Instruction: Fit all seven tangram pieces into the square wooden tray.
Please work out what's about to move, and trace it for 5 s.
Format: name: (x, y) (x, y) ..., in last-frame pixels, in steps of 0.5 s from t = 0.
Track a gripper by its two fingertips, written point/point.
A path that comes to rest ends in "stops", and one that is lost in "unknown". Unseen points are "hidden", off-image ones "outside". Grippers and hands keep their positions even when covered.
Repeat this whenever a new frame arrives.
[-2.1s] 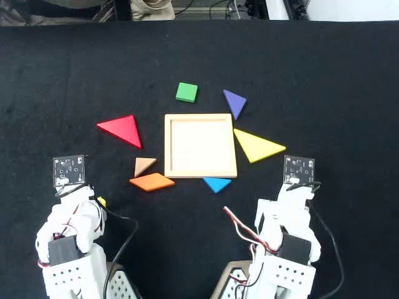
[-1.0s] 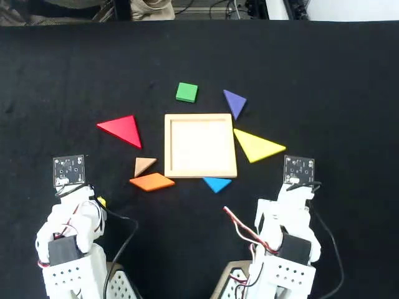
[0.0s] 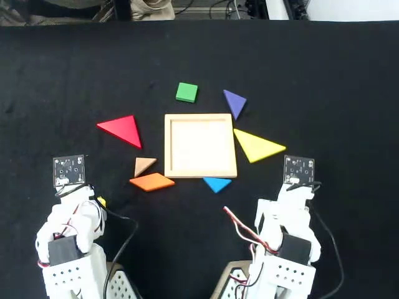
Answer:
left gripper: (95, 204)/(101, 201) (95, 204)/(101, 201) (95, 204)/(101, 201) (95, 204)/(101, 201) (95, 204)/(101, 201) (96, 204)/(102, 200) (100, 201)/(106, 197) (104, 197)/(110, 194) (96, 176)/(102, 173) (85, 149)/(91, 146) (91, 149)/(98, 146)
right gripper: (281, 201)/(287, 202) (281, 201)/(287, 202) (281, 201)/(287, 202) (281, 201)/(287, 202) (281, 201)/(287, 202) (280, 200)/(287, 202) (280, 199)/(286, 201) (279, 198)/(285, 200) (281, 188)/(288, 188) (284, 174)/(292, 174) (275, 165)/(284, 158)

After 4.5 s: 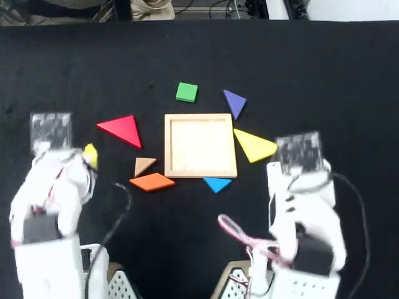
left gripper: (85, 149)/(91, 146) (91, 149)/(98, 146) (98, 149)/(104, 146) (102, 149)/(108, 145) stops
right gripper: (284, 174)/(292, 174) (275, 165)/(284, 158) (265, 155)/(275, 141) (258, 152)/(270, 133) (255, 157)/(269, 137) (255, 159)/(269, 138) (255, 160)/(269, 139) (256, 160)/(269, 140) (255, 160)/(268, 140) (253, 158)/(264, 140) (257, 153)/(264, 138)

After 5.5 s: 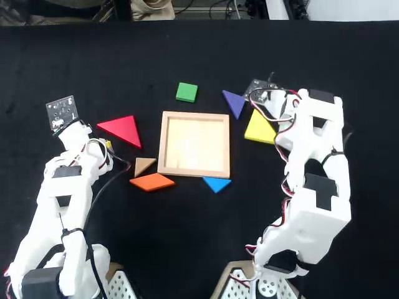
large yellow triangle: (261, 130) (261, 132) (261, 132) (261, 132) (261, 132) (261, 131) (265, 123) (239, 131) (213, 139) (187, 147) (187, 147)
left gripper: (102, 147)/(108, 143) (102, 147)/(108, 143) (102, 147)/(108, 143) (102, 147)/(108, 143) (102, 147)/(108, 143) (102, 147)/(108, 143) (102, 147)/(108, 143) (97, 147)/(103, 143) (93, 147)/(99, 143) (89, 147)/(95, 143) (88, 145)/(94, 140)
right gripper: (273, 144)/(279, 130) (279, 135)/(287, 125) (247, 138)/(266, 123) (247, 137)/(266, 123) (247, 137)/(266, 123) (250, 136)/(268, 123) (250, 130)/(269, 116) (233, 137)/(244, 122) (216, 144)/(218, 128) (199, 151)/(192, 133) (200, 152)/(191, 133)

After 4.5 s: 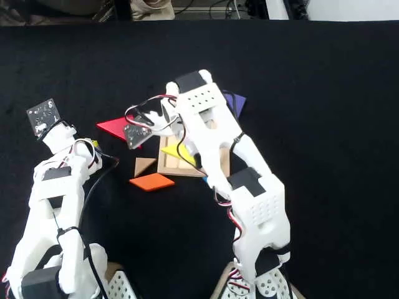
large yellow triangle: (187, 147) (187, 147) (186, 147) (186, 147) (182, 146) (178, 146) (176, 146) stops
right gripper: (199, 151)/(192, 133) (200, 152)/(191, 133) (203, 150)/(195, 131) (208, 141)/(207, 127) (200, 141)/(199, 128) (190, 134)/(189, 123) (183, 132)/(182, 122) (181, 141)/(180, 131) (175, 133)/(175, 124) (173, 143)/(173, 134) (178, 161)/(177, 152)

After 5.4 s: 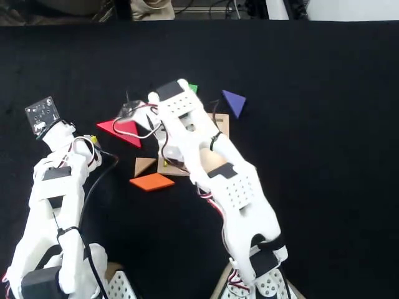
left gripper: (88, 143)/(94, 138) (87, 142)/(93, 138) (99, 140)/(108, 136) (114, 133)/(128, 126) (111, 128)/(127, 112) (116, 130)/(127, 108) (124, 133)/(132, 111) (119, 138)/(129, 114) (118, 137)/(129, 114) stops
right gripper: (177, 158)/(176, 148) (194, 142)/(194, 133) (215, 116)/(218, 109) (257, 120)/(263, 116) (254, 142)/(261, 140) (254, 146)/(261, 144) (250, 150)/(257, 148) stops

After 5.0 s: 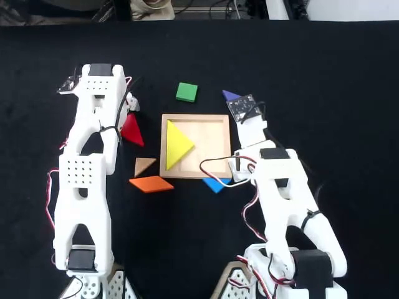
large red triangle: (125, 128) (125, 129) (127, 130) (143, 131) (159, 143) (183, 149) (197, 153) (206, 152) stops
left gripper: (117, 136)/(128, 114) (116, 135)/(128, 115) (118, 135)/(131, 117) (132, 136)/(147, 117) (148, 147)/(166, 128) (173, 156)/(190, 136) (183, 158)/(204, 138) (172, 145)/(193, 127) (143, 147)/(165, 125) (111, 152)/(133, 125) (80, 158)/(101, 125)
right gripper: (249, 151)/(256, 149) (249, 150)/(256, 148) (249, 150)/(256, 148) (249, 150)/(256, 149) (259, 148)/(266, 147) (263, 147)/(270, 145) (263, 146)/(270, 145) (263, 146)/(270, 145) (242, 142)/(249, 139) (216, 136)/(222, 132) (190, 130)/(196, 125)

